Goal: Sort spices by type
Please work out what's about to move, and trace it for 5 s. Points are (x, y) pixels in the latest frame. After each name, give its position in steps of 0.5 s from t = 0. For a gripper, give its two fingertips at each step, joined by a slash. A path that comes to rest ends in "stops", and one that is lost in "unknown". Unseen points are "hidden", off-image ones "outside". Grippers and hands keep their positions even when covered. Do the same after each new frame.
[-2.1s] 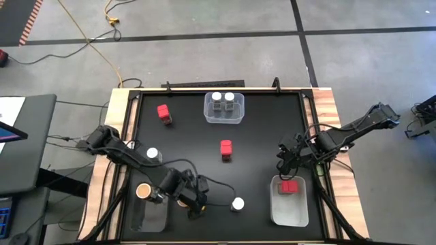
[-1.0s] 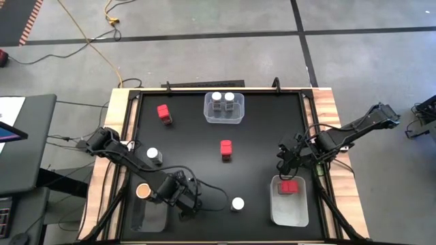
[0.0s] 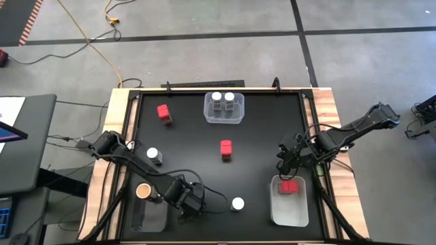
robot's left gripper: (184, 195)/(187, 211) (184, 196)/(186, 210) (181, 191)/(182, 205) (165, 198)/(164, 214) (160, 202)/(157, 218) (153, 195)/(151, 210) (155, 196)/(152, 210) (155, 194)/(153, 208) (159, 192)/(156, 206) (160, 189)/(158, 203) (161, 189)/(160, 202)

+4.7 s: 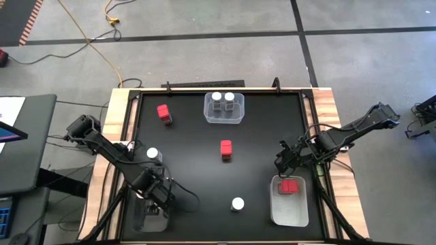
robot's left gripper: (160, 189)/(158, 202) (162, 188)/(161, 201) (162, 187)/(161, 201) (161, 186)/(160, 204) (155, 184)/(156, 201) (159, 175)/(160, 192) (176, 160)/(178, 176) (182, 151)/(182, 168) (169, 142)/(168, 159) (167, 145)/(165, 162) (167, 148)/(163, 164)
robot's right gripper: (277, 156)/(277, 155) (277, 156)/(277, 155) (277, 156)/(277, 155) (277, 156)/(277, 155) (277, 156)/(277, 156) (272, 157)/(272, 156) (262, 142)/(262, 141) (257, 130)/(258, 129) (232, 130)/(233, 130) (235, 137)/(240, 135) (227, 147)/(240, 143)

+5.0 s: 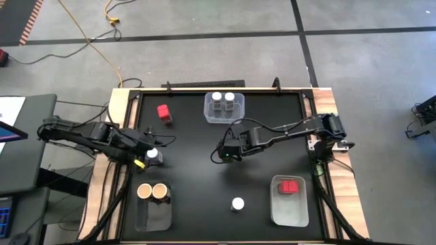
spice jar with red lid: hidden hidden hidden hidden (226, 150) (226, 150) (226, 150) (227, 150) (229, 148) (232, 148) (238, 148)
robot's right gripper: (227, 147)/(240, 143) (226, 147)/(239, 144) (224, 147)/(238, 144) (217, 147)/(231, 143) (217, 146)/(231, 142) (218, 145)/(233, 142) (221, 148)/(235, 144) (221, 148)/(234, 145) (223, 148)/(235, 146) (225, 147)/(235, 144) (233, 149)/(241, 144)

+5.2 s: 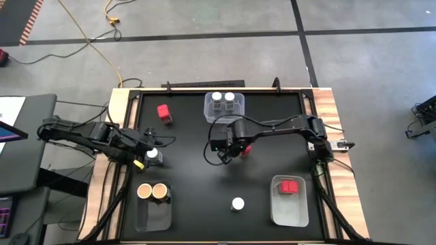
robot's right gripper: (237, 148)/(242, 144) (241, 147)/(245, 143) (237, 146)/(247, 138) (237, 146)/(248, 137) (233, 146)/(248, 136) (231, 133)/(246, 125) (244, 134)/(260, 125) (235, 139)/(250, 136) (235, 142)/(250, 136) (235, 149)/(250, 142) (237, 150)/(249, 145)

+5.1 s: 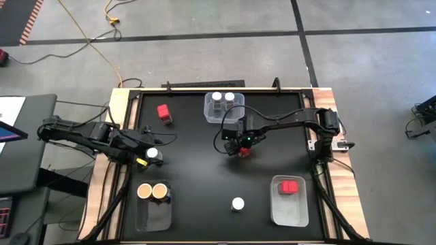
spice jar with red lid: (244, 148) (246, 149) (251, 150) (278, 176) (296, 201) (288, 204) stops
robot's right gripper: (238, 150)/(249, 145) (241, 149)/(251, 144) (247, 152)/(255, 146) (279, 179)/(284, 169) (301, 204)/(305, 192) (293, 210)/(295, 198) stops

